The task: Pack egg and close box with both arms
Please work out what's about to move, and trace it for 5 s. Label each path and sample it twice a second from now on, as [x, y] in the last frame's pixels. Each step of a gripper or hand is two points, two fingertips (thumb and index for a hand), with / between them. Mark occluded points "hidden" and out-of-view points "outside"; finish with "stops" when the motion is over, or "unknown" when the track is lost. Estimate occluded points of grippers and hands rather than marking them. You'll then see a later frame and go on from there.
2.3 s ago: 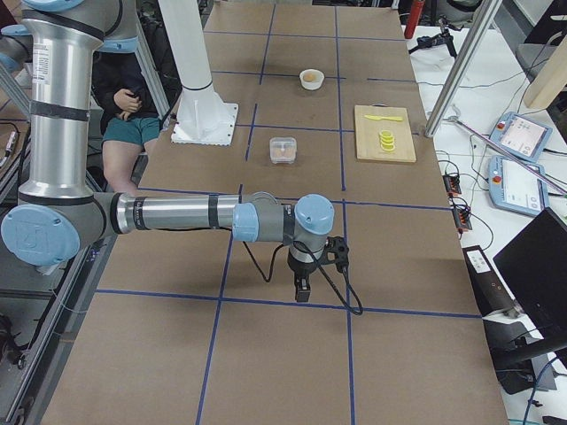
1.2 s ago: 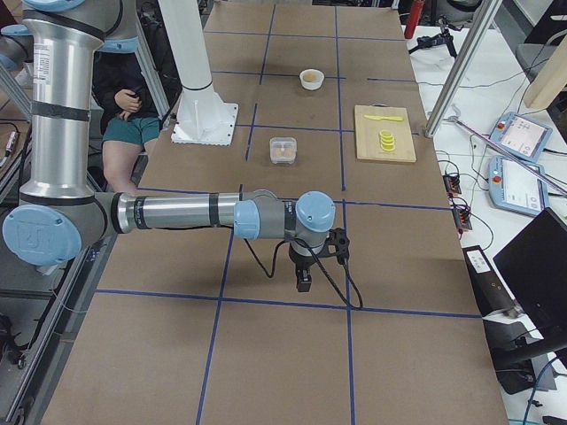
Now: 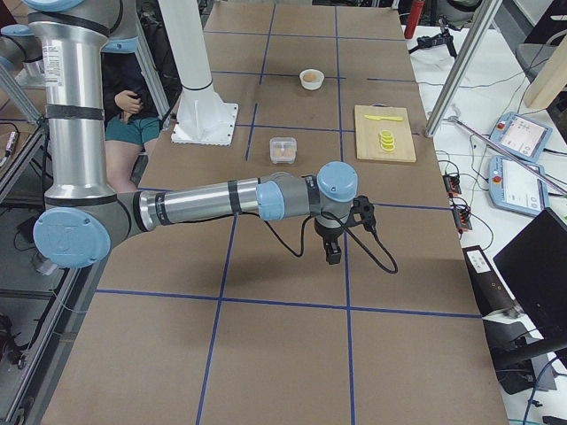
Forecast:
human hand on the left: [139, 99]/[141, 106] [140, 106]/[143, 115] [142, 114]/[145, 123] stops
robot's left gripper: outside/[332, 4] [333, 27]/[321, 30] [323, 48]/[315, 51] [314, 62]/[314, 68] [309, 69]/[310, 76] [308, 73]/[309, 80] [308, 75]/[309, 83] stops

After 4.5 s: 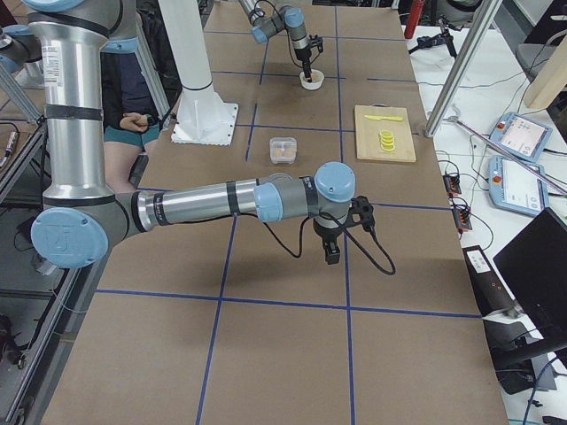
brown egg: [309, 77] [309, 77] [309, 77] [309, 77] [314, 74] [318, 71] [314, 80] [309, 90] [299, 104] [292, 117] [286, 131]
robot's left gripper: [308, 77]/[309, 85] [309, 79]/[309, 87] [310, 81]/[310, 86] [310, 81]/[310, 86] [314, 77]/[312, 82] [323, 74]/[320, 78] [327, 77]/[321, 80] [316, 92]/[308, 93] [303, 107]/[294, 109] [296, 122]/[286, 125] [292, 133]/[282, 135]

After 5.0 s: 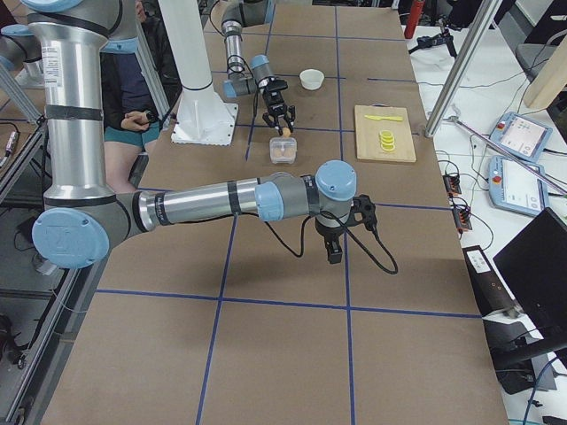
brown egg: [285, 132] [282, 135] [280, 138] [279, 140] [279, 143] stops
human hand on the left: [141, 117]/[146, 126] [141, 117]/[146, 126] [141, 116]/[146, 125] [140, 110]/[144, 119] [139, 104]/[143, 113] stops
robot's left gripper: [291, 133]/[282, 136] [286, 139]/[277, 142] [285, 140]/[275, 143] [283, 141]/[274, 144] [285, 140]/[272, 143] [286, 136]/[273, 139] [289, 124]/[273, 125] [313, 96]/[299, 102] [342, 53]/[330, 61] [348, 15]/[339, 26] outside/[334, 8]

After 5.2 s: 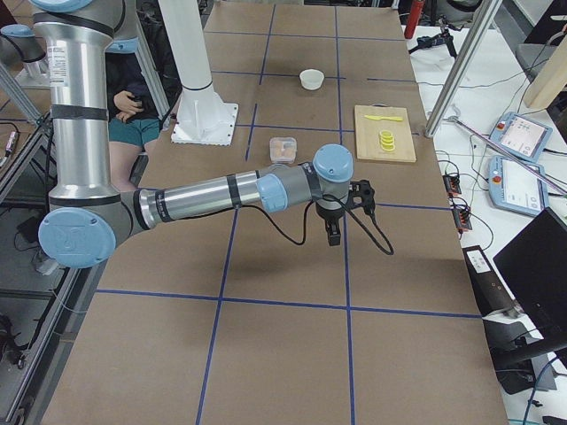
robot's left gripper: outside/[327, 6] outside/[320, 5] outside/[321, 4] outside/[321, 4] outside/[321, 4] outside/[320, 3] outside/[319, 2] outside/[320, 1] outside/[317, 1] outside/[313, 2] outside/[312, 2]
robot's right gripper: [326, 212]/[331, 239] [309, 179]/[310, 202] [288, 169]/[287, 189] [285, 148]/[283, 167] [289, 135]/[286, 153] [299, 146]/[298, 164] [320, 183]/[326, 203] [315, 256]/[325, 284] [288, 289]/[292, 322] [282, 293]/[284, 326] [281, 294]/[283, 327]

